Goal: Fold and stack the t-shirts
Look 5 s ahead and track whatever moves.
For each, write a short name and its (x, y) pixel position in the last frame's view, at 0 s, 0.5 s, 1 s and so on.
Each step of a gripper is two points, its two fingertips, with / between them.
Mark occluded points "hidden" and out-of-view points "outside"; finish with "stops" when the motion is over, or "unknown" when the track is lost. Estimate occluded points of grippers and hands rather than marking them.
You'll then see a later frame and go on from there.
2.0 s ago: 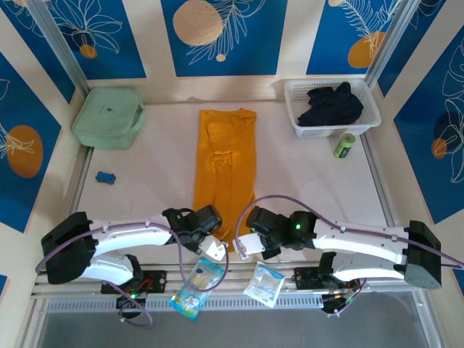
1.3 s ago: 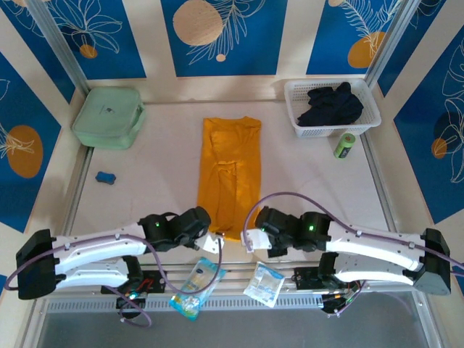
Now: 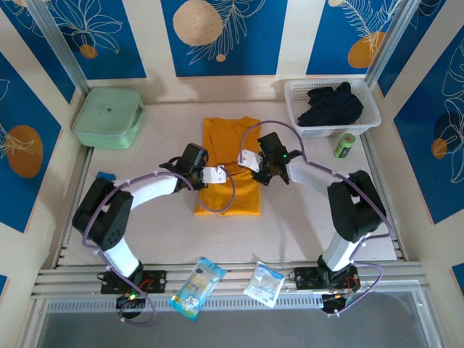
orange t-shirt: (230, 168) (230, 168) (230, 167) (231, 167) (231, 167) (230, 167) (229, 167) (229, 174) (234, 189) (237, 192) (236, 188)
robot's left gripper: (205, 173)/(205, 174) (205, 147)/(209, 169) (194, 126)/(205, 153) (203, 181)/(195, 205) (203, 201)/(192, 222) (203, 209)/(195, 223) (204, 210)/(198, 220) (201, 213)/(201, 213) (204, 221)/(204, 222) (194, 220)/(194, 221) (204, 171)/(204, 171)
robot's right gripper: (255, 171)/(255, 171) (252, 160)/(261, 148) (259, 170)/(263, 151) (269, 220)/(260, 203) (265, 218)/(257, 204) (263, 216)/(257, 206) (259, 211)/(256, 206) (259, 209)/(259, 209) (260, 227)/(260, 227) (267, 230)/(267, 230) (267, 176)/(267, 175)

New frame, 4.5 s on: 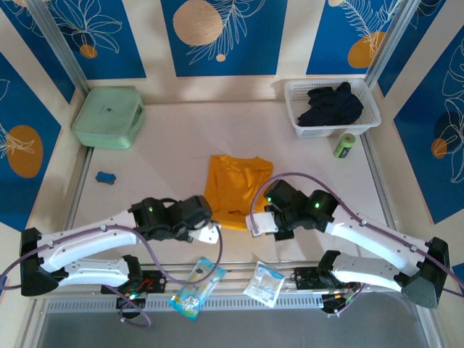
orange t-shirt: (237, 192) (236, 188) (237, 183) (237, 181) (237, 181) (237, 181) (237, 181) (236, 172) (230, 138) (229, 125) (233, 126)
robot's left gripper: (194, 217)/(194, 218) (204, 170)/(204, 171) (209, 159)/(209, 159) (210, 144)/(211, 158) (186, 105)/(204, 124) (182, 169)/(200, 175) (202, 187)/(214, 189) (212, 183)/(216, 183) (205, 145)/(209, 146) (199, 132)/(208, 135) (190, 121)/(207, 129)
robot's right gripper: (267, 227)/(267, 227) (267, 174)/(267, 174) (267, 165)/(267, 165) (262, 161)/(272, 147) (271, 133)/(289, 128) (261, 185)/(277, 185) (263, 195)/(272, 196) (261, 188)/(261, 188) (253, 152)/(253, 152) (247, 134)/(249, 135) (245, 129)/(265, 135)

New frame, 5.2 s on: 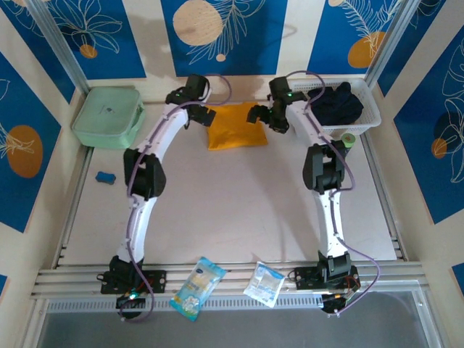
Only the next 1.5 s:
robot's left gripper: (186, 108)/(207, 118) (157, 115)/(185, 124) (138, 175)/(164, 179) (136, 162)/(161, 163)
robot's right gripper: (251, 123)/(273, 129) (276, 141)/(300, 144) (288, 184)/(313, 181) (296, 161)/(319, 160)

